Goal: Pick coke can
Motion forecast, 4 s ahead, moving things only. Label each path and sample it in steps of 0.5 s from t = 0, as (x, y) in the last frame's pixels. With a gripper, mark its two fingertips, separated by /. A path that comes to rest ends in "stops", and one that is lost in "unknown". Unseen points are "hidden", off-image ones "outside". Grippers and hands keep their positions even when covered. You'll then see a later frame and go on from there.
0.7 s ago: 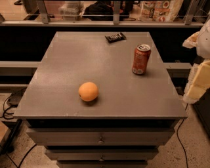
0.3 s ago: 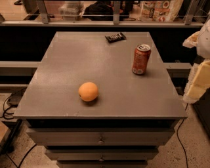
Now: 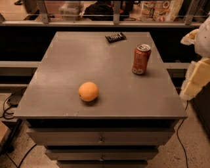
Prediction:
red coke can: (141, 59) (141, 59) (141, 59) (141, 59) (141, 59) (139, 60) (137, 61) (134, 60) (124, 56)
robot gripper: (185, 96)/(182, 42) (173, 89)/(173, 38) (164, 82)/(167, 37) (156, 77)/(161, 38) (147, 75)/(152, 41) (141, 72)/(145, 47) (135, 68)/(137, 53) (132, 66)/(132, 55) (122, 63)/(123, 51)

